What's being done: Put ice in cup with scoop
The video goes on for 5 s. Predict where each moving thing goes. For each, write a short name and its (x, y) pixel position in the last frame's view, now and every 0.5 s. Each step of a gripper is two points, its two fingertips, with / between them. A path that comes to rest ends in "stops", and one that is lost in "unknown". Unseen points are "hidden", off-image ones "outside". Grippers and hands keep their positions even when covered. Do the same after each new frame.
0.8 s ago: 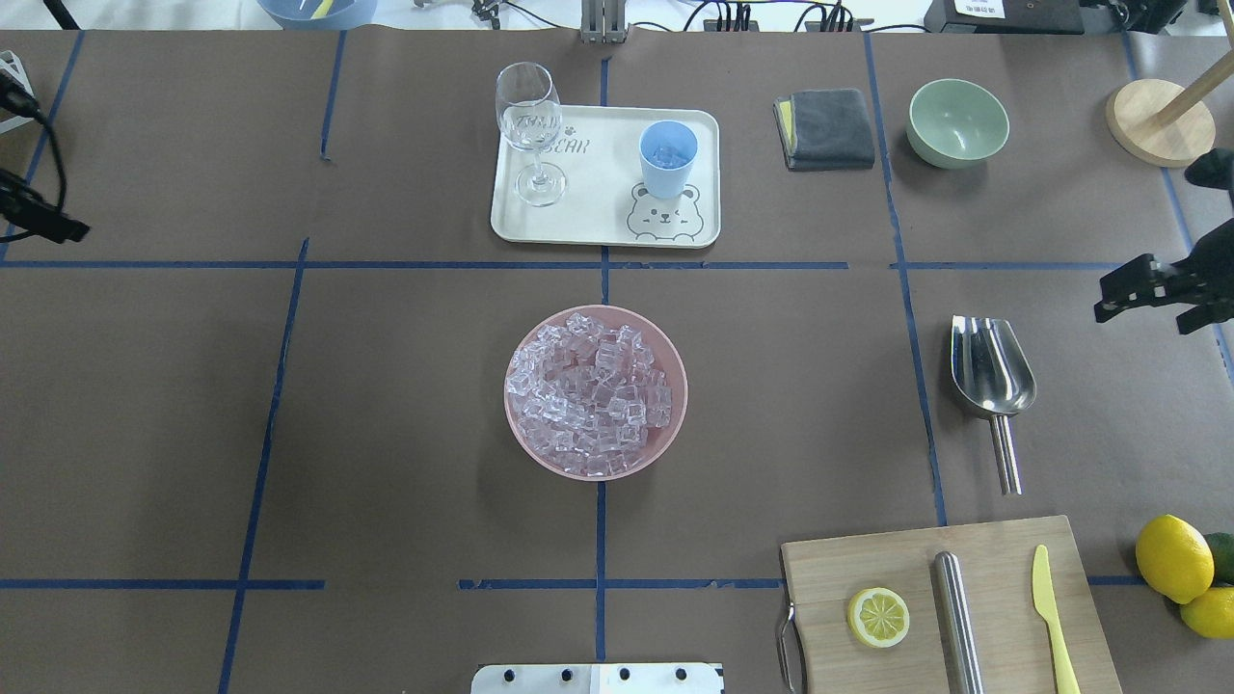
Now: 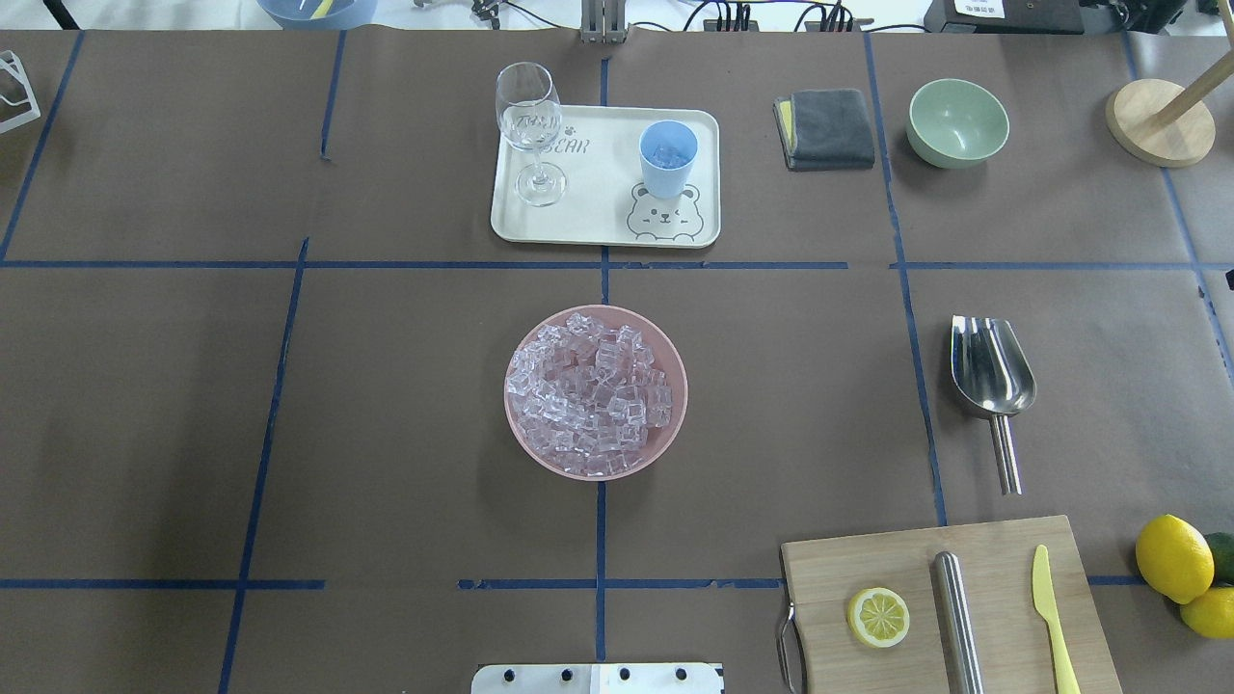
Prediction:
robot's right gripper: (1230, 285)/outside outside outside (1218, 281)/outside outside outside outside outside outside outside outside

